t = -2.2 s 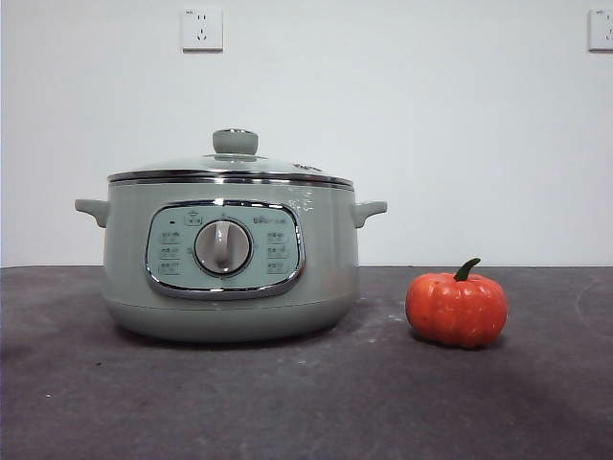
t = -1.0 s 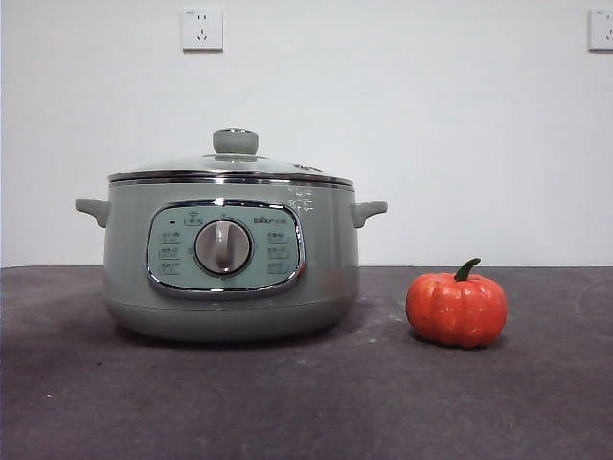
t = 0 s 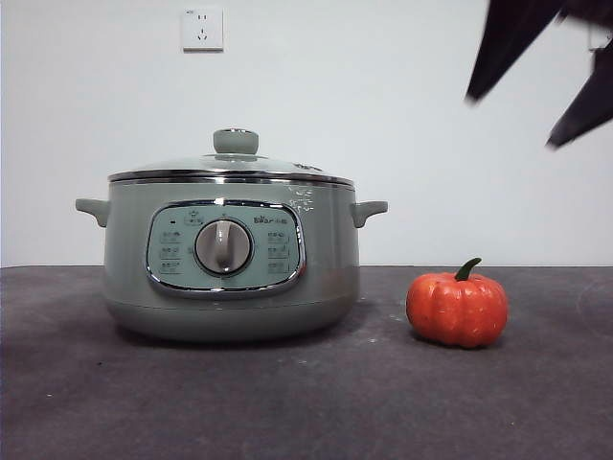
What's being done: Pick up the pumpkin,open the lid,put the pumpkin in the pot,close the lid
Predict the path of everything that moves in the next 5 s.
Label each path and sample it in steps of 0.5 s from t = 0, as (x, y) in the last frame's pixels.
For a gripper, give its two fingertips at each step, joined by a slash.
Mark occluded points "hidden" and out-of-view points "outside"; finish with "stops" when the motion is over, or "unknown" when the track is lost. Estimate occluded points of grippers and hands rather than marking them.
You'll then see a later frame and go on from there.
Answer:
orange pumpkin: (457, 307) (457, 307) (457, 307) (462, 252) (496, 108) (534, 24) (538, 23) (538, 23) (538, 23) (458, 26) (291, 95)
glass pot lid with knob: (231, 164) (231, 164) (231, 164) (231, 164) (231, 164) (231, 164) (231, 164) (230, 163) (229, 159) (158, 40) hidden
left gripper: outside outside outside outside outside (177, 95)/(231, 62) (215, 152)/(268, 136) (218, 149)/(264, 143) (215, 144)/(257, 139) outside outside
right gripper: (470, 101)/(550, 146) (420, 244)/(500, 250) (413, 300)/(496, 295) (418, 259)/(505, 253) (448, 105)/(545, 114) (481, 13)/(589, 34) (485, 12)/(594, 34) (485, 12)/(594, 34) (485, 12)/(594, 34) (410, 10)/(504, 42) (251, 84)/(327, 111)

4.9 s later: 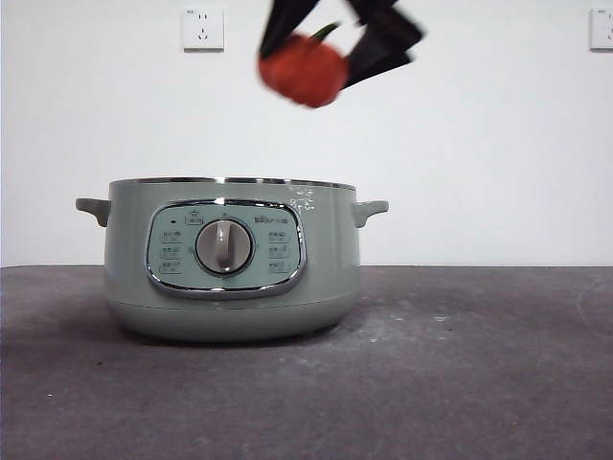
orange pumpkin: (304, 68) (245, 195) hidden hidden hidden hidden hidden hidden hidden hidden hidden
glass pot lid with knob: hidden hidden hidden hidden (120, 2) (182, 67) (219, 126) (227, 151) (230, 162) stops
left gripper: outside outside outside outside outside outside (204, 102)/(247, 97) (213, 135)/(256, 131) (217, 148)/(259, 144) (217, 150)/(260, 146) (197, 117)/(247, 96)
right gripper: (263, 56)/(341, 87) (206, 192)/(272, 200) (204, 225)/(271, 227) (212, 200)/(280, 202) outside outside outside outside outside outside outside

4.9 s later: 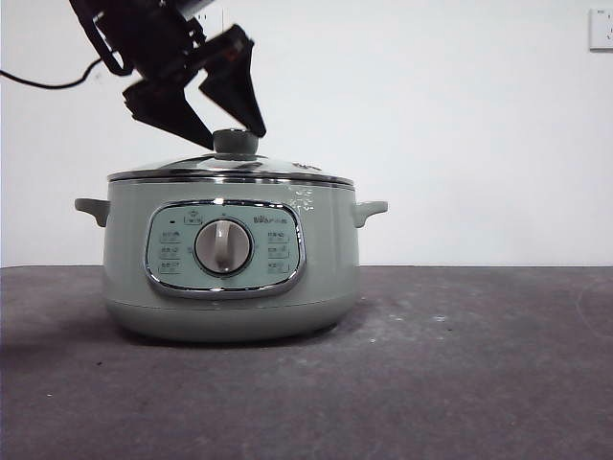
left gripper: (214, 149)/(263, 135) (156, 39)/(207, 1) outside outside outside outside outside outside outside outside outside

